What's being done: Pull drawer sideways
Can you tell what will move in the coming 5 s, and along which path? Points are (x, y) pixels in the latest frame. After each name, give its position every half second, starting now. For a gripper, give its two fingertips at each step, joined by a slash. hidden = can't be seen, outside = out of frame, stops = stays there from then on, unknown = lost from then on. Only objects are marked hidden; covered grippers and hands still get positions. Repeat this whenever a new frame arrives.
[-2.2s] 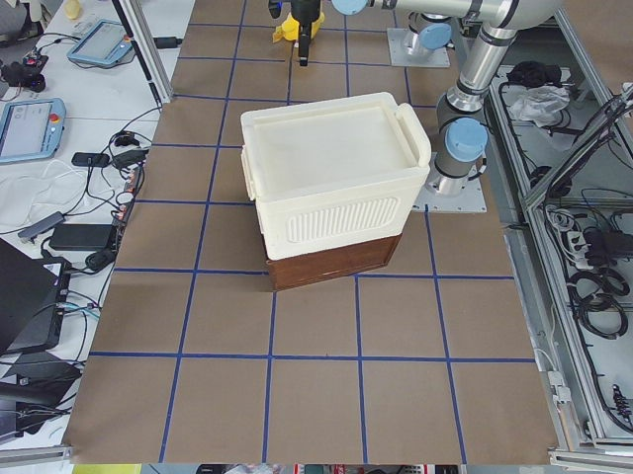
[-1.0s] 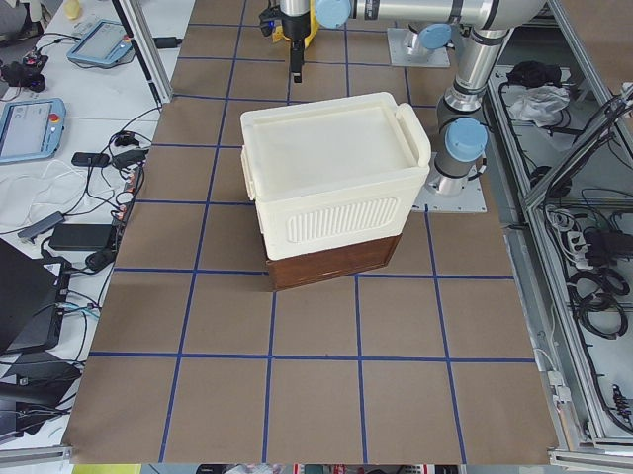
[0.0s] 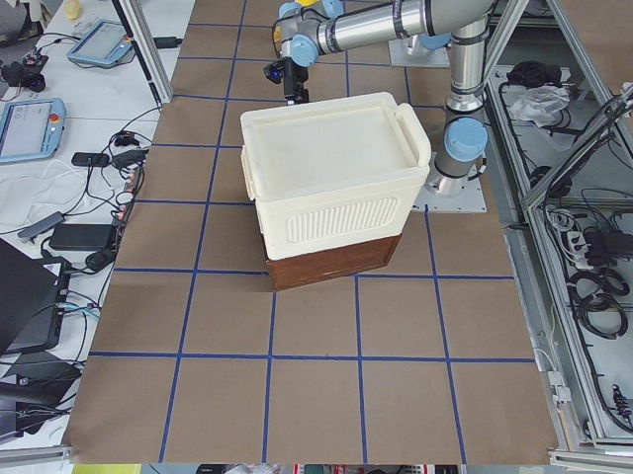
robot gripper: (299, 121)/(294, 113) (300, 137)/(295, 128) (302, 152)/(295, 143) (303, 162)/(296, 154) (303, 167)/(296, 159) (304, 171)/(296, 164) (302, 170)/(297, 165) (301, 170)/(298, 166) (300, 168)/(298, 165) stops

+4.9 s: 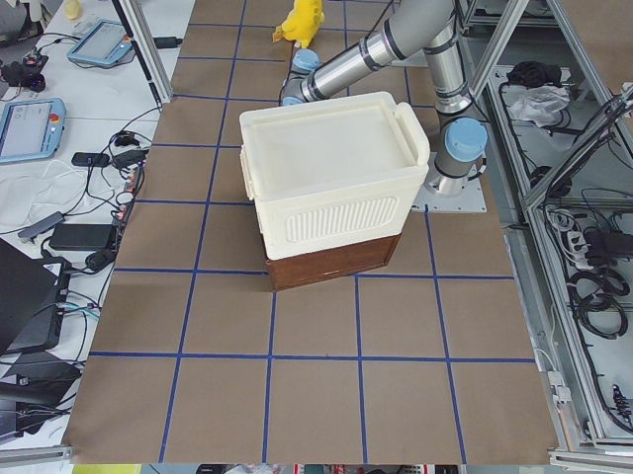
robot gripper: (300, 165)/(298, 162) (300, 164)/(298, 161) (300, 162)/(298, 159) (300, 160)/(298, 157) (300, 157)/(298, 154) (300, 155)/(298, 152) (300, 153)/(298, 150) (300, 151)/(299, 148) (301, 149)/(298, 145) (302, 147)/(297, 141) (303, 144)/(296, 137)

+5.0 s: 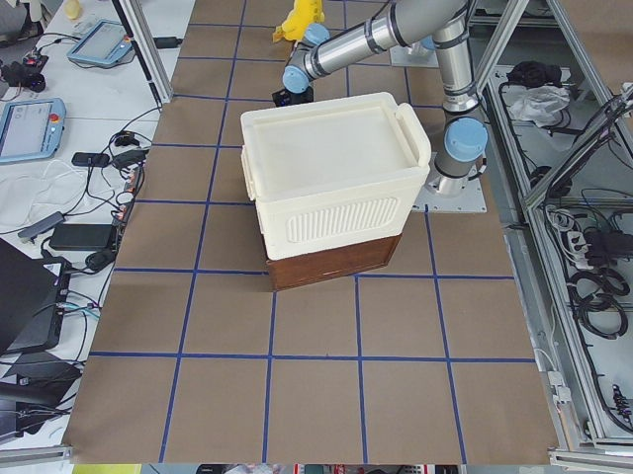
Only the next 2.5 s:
robot gripper: (303, 144)/(296, 137) (313, 115)/(308, 108) (322, 86)/(320, 80) (323, 73)/(321, 66) (314, 75)/(313, 69) (308, 77)/(307, 70)

